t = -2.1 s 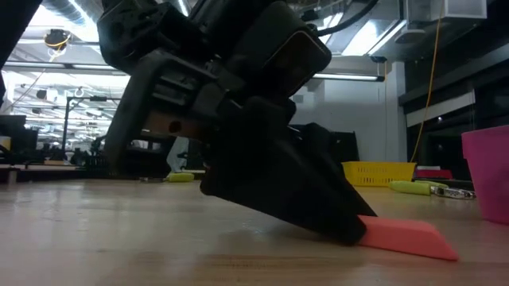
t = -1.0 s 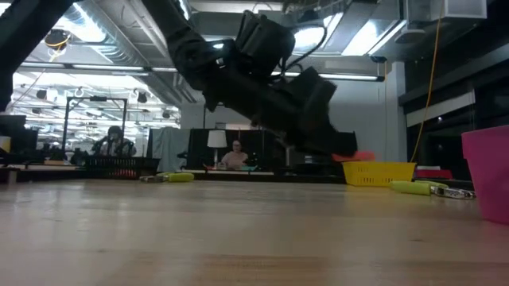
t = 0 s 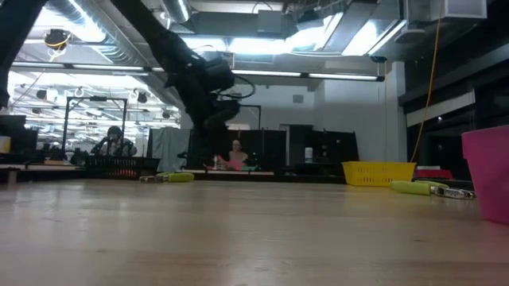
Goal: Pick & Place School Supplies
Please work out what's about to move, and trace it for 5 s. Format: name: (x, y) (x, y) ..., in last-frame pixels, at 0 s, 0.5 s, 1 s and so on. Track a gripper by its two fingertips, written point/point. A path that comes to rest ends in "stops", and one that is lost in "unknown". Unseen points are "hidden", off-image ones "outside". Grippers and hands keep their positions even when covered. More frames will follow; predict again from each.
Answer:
pink eraser: (228, 163) (177, 153) (140, 149) (128, 156) (125, 169) stops
robot's left gripper: (228, 161)/(230, 160) (172, 154)/(175, 154) (138, 143)/(143, 143) (127, 146)/(136, 146) (160, 137)/(168, 133) (197, 110)/(203, 102) (192, 127)/(196, 123) (172, 156)/(179, 155) (176, 188)/(182, 188) (192, 157)/(193, 157) (189, 155)/(188, 153)

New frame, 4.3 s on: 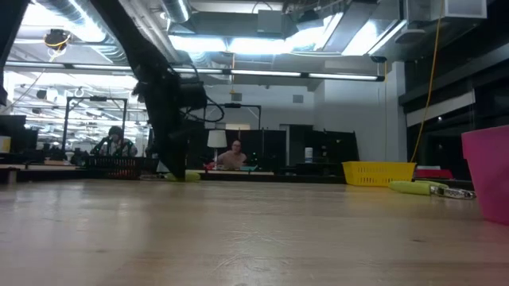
green-handled can opener: (172, 176) (172, 176) (172, 176) (172, 176) (175, 174) (195, 150) hidden hidden hidden hidden hidden
robot's left gripper: (183, 181)/(183, 180) (196, 140)/(199, 138) (189, 162)/(187, 161) (187, 175)/(186, 177) (186, 182)/(186, 182) (224, 127)/(224, 126) outside outside outside outside outside

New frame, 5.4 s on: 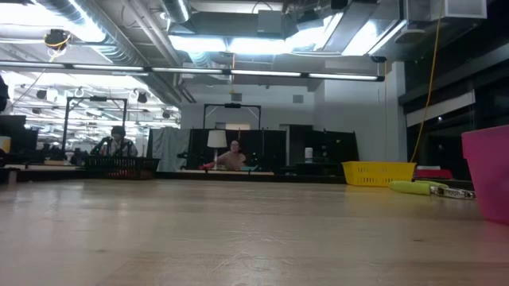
green-handled can opener: hidden hidden hidden hidden hidden hidden hidden (379, 124) (381, 138) (385, 157) (386, 168)
robot's left gripper: outside outside outside outside outside outside (246, 2)/outside outside stops
robot's right gripper: outside outside outside outside outside (363, 34)/(366, 37) (403, 94)/(407, 96) (398, 128)/(401, 131) (396, 140)/(398, 142) (395, 145)/(400, 149) (383, 138)/(390, 145)

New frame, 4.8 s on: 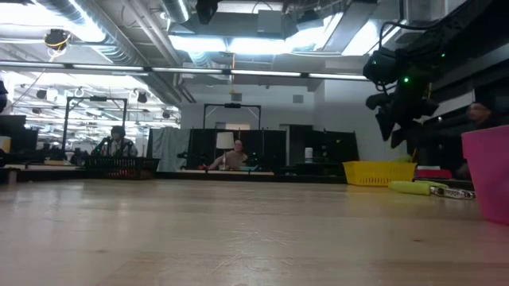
green-handled can opener: (430, 189) (430, 189) (430, 189) (430, 189) (430, 189) (430, 189) (430, 189) (429, 189) (386, 166) (354, 139) (362, 140)
robot's left gripper: outside outside (248, 9)/outside (260, 14)/outside (265, 6)/outside (264, 5)/outside (264, 4)/outside outside outside (263, 11)/outside (263, 11)/outside
robot's right gripper: (387, 138)/(394, 145) (352, 112)/(359, 120) (317, 100)/(325, 112) (362, 113)/(367, 119) (393, 125)/(397, 126) (412, 162)/(423, 162) (413, 187)/(427, 188) (409, 192)/(415, 192) (373, 168)/(377, 169) (340, 135)/(344, 136) (354, 136)/(357, 138)

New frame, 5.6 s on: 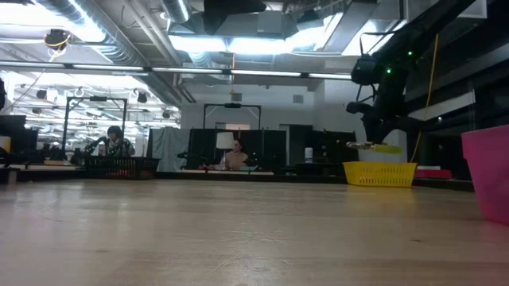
green-handled can opener: (375, 147) (373, 165) stops
robot's left gripper: (264, 8)/outside (264, 8)/outside outside (200, 13)/outside (157, 39)/(152, 29) (128, 57)/(124, 50) (139, 93)/(138, 88) stops
robot's right gripper: (371, 144)/(374, 146) (357, 136)/(373, 144) (335, 74)/(348, 87) (362, 22)/(365, 45) outside/(381, 24) outside/(385, 16) outside/(385, 2) outside/(403, 11) (421, 2)/(401, 35) (423, 37)/(401, 68) (413, 54)/(396, 80)

